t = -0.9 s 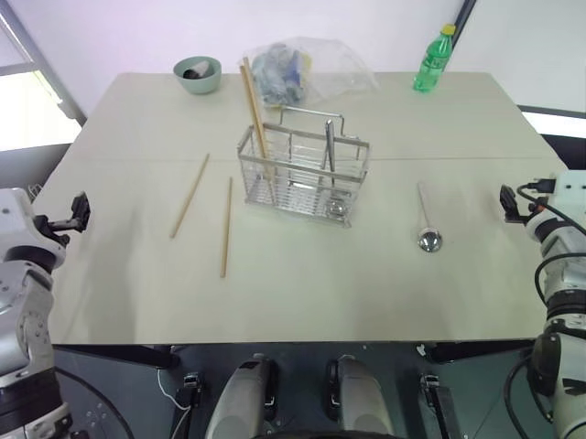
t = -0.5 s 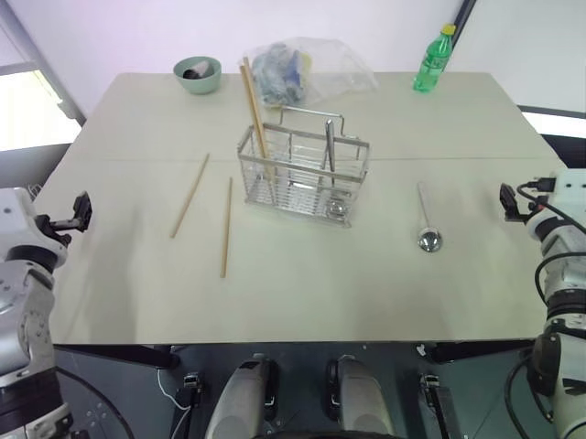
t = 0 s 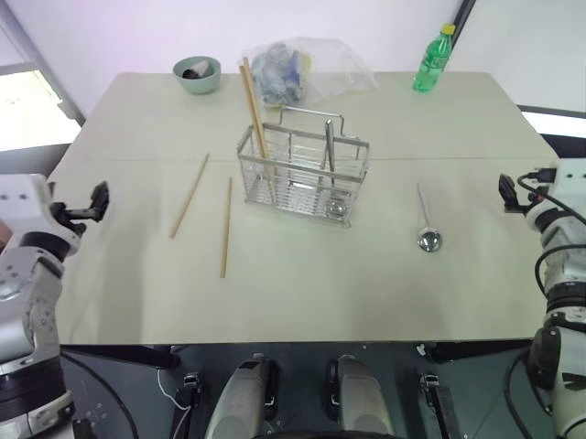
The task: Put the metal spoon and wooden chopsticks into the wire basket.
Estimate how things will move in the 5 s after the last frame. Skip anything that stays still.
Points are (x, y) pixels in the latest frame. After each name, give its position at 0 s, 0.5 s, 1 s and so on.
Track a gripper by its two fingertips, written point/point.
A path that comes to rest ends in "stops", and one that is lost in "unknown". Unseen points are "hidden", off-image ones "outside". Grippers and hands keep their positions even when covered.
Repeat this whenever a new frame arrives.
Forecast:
metal spoon: (427, 221) (426, 221) (423, 219) (418, 221) (401, 230) (381, 139) (387, 68) (340, 132) (294, 162) (278, 163) (278, 163)
left gripper: (53, 182)/(105, 181) (242, 201)/(267, 233) (292, 215)/(309, 252) (292, 213)/(310, 251) (287, 202)/(306, 240) (279, 180)/(299, 216) (279, 173)/(299, 208) (275, 164)/(296, 198) (203, 130)/(236, 150) (165, 150)/(200, 156) (171, 183)/(205, 184)
right gripper: (502, 174)/(549, 174) (436, 155)/(443, 194) (412, 186)/(439, 205) (395, 215)/(425, 225) (395, 231)/(400, 236) (377, 127)/(378, 132) (383, 55)/(384, 59) (357, 86)/(351, 99) (378, 52)/(380, 66) (376, 68)/(386, 86) (372, 102)/(382, 124)

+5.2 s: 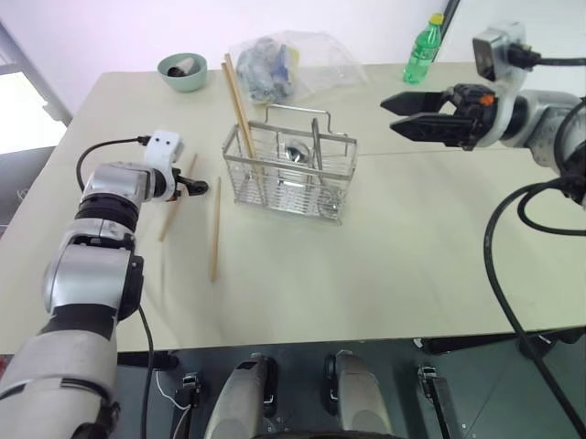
metal spoon: (278, 163) (278, 163) (291, 158) (287, 158) (287, 158) (287, 158) (287, 158) (286, 158) (284, 158) (288, 158) (290, 157)
wooden chopstick: (179, 198) (178, 197) (198, 46) (266, 64) (251, 115) (246, 125) (245, 125) (245, 125) (243, 125) (247, 125) (249, 124)
wooden chopstick: (215, 230) (215, 230) (224, 225) (221, 225) (221, 225) (221, 225) (221, 225) (212, 218) (198, 206) (197, 91) (246, 57)
left gripper: (172, 187)/(207, 187) (180, 189)/(186, 189) (188, 2)/(194, 4) (266, 12)/(272, 11) (251, 15)/(294, 14) (193, 65)/(238, 71) (188, 155)/(224, 161) (201, 187)/(225, 189) (195, 181)/(206, 181) (173, 131)/(179, 131) (256, 4)/(263, 4)
right gripper: (380, 104)/(389, 126) (383, 103)/(391, 125) (388, 109)/(396, 126) (399, 106)/(407, 121) (399, 102)/(403, 116) (389, 113)/(394, 136) (378, 133)/(385, 162) (375, 140)/(382, 169) (377, 136)/(384, 164) (383, 128)/(391, 155) (395, 119)/(402, 141)

